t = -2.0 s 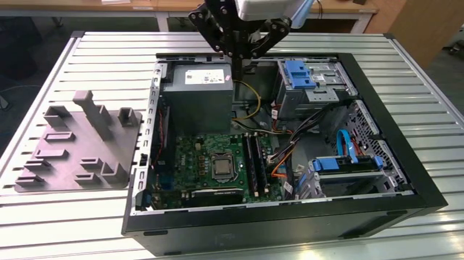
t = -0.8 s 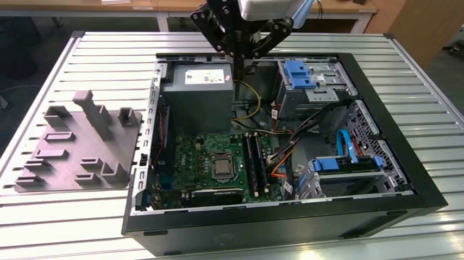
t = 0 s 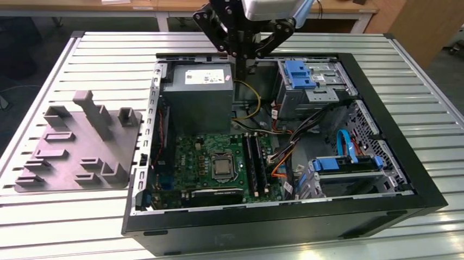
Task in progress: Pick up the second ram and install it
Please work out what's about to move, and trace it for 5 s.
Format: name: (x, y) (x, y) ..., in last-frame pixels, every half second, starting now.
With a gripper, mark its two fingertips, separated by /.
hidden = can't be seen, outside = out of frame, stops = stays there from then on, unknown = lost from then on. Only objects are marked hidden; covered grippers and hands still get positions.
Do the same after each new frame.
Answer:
gripper: (244, 83)/(244, 83) (248, 83)/(247, 83) (249, 85)/(249, 85) (250, 87)/(250, 87) (251, 87)/(251, 87) (251, 88)/(251, 88) (251, 92)/(251, 92) (252, 95)/(252, 95) (253, 97)/(252, 97) (253, 99)/(253, 99) (253, 101)/(253, 101)

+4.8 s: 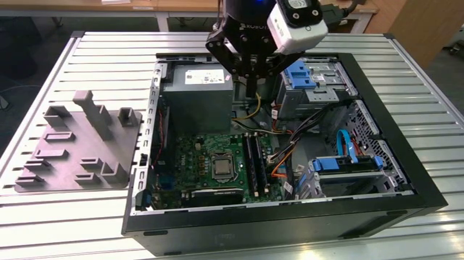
gripper: (253, 100)/(253, 100) (253, 104)/(253, 104) (253, 110)/(253, 110) (253, 115)/(253, 115) (253, 119)/(253, 119) (253, 124)/(253, 124) (254, 127)/(254, 127) (256, 130)/(256, 130) (257, 135)/(257, 135) (257, 139)/(257, 139) (258, 142)/(257, 142)

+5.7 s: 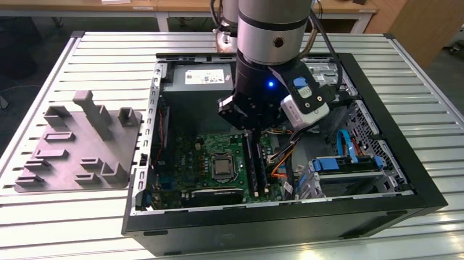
gripper: (258, 143)/(258, 143) (257, 142)/(257, 142) (258, 148)/(258, 148) (260, 152)/(260, 152) (261, 155)/(261, 155) (261, 159)/(261, 159) (262, 164)/(262, 164) (263, 168)/(263, 168) stops

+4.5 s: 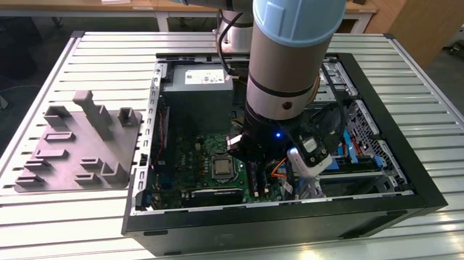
gripper: (263, 171)/(263, 171) (263, 171)/(263, 171) (263, 172)/(263, 172) (263, 173)/(263, 173) (262, 174)/(262, 174) (262, 175)/(262, 175) (262, 176)/(262, 176) (262, 177)/(262, 177) (261, 177)/(261, 177) stops

